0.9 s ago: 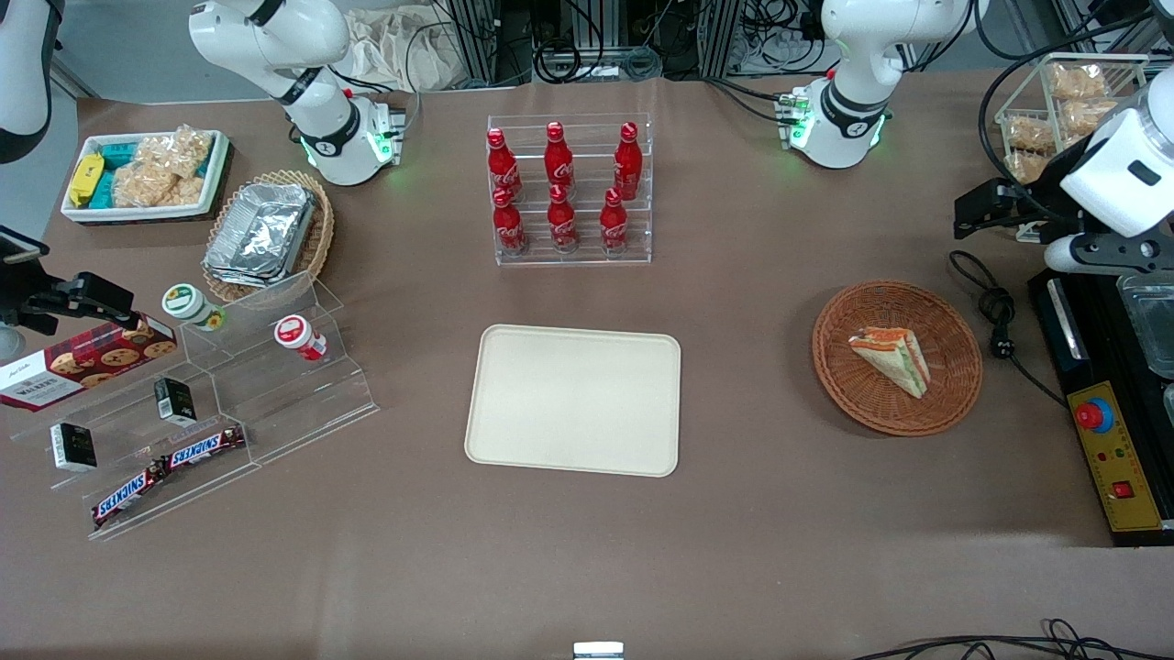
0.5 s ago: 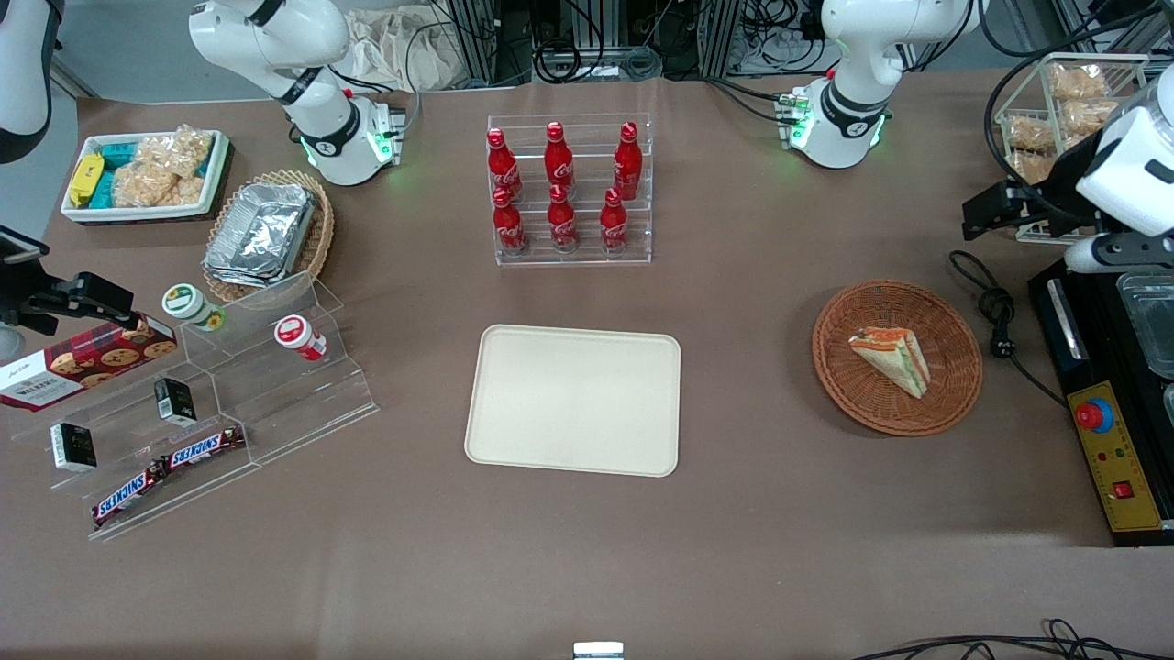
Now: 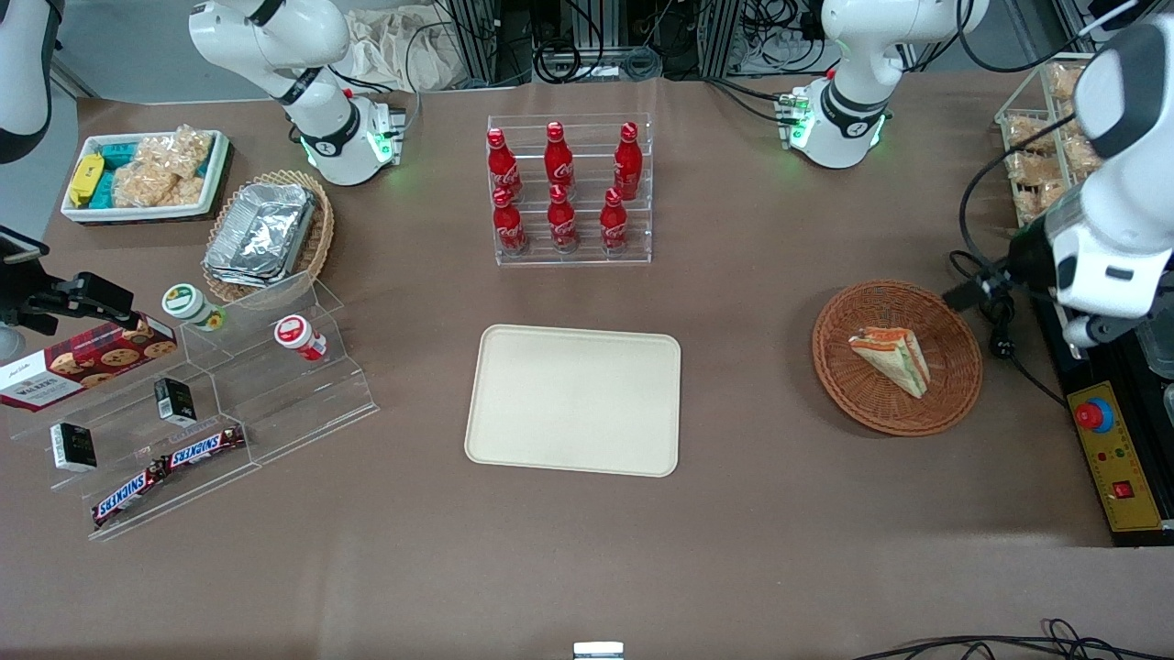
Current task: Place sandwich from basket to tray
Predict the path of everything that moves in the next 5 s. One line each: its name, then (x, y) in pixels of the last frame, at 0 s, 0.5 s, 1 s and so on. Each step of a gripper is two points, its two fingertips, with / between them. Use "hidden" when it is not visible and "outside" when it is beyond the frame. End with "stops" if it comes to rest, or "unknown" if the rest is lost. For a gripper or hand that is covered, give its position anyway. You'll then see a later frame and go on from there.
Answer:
triangular sandwich: (893, 358) (893, 358) (893, 358) (893, 358) (893, 358) (893, 358) (899, 360) (803, 342) (674, 386) (646, 410) (653, 418)
gripper: (955, 312)/(1009, 279) (908, 362)/(936, 321) (890, 382)/(912, 341) (888, 392)/(909, 350) (912, 360)/(936, 315) (879, 386)/(900, 347) (893, 377)/(902, 359) (823, 343)/(831, 335) (644, 368)/(655, 367) (640, 400)/(651, 400) (638, 407)/(662, 406)

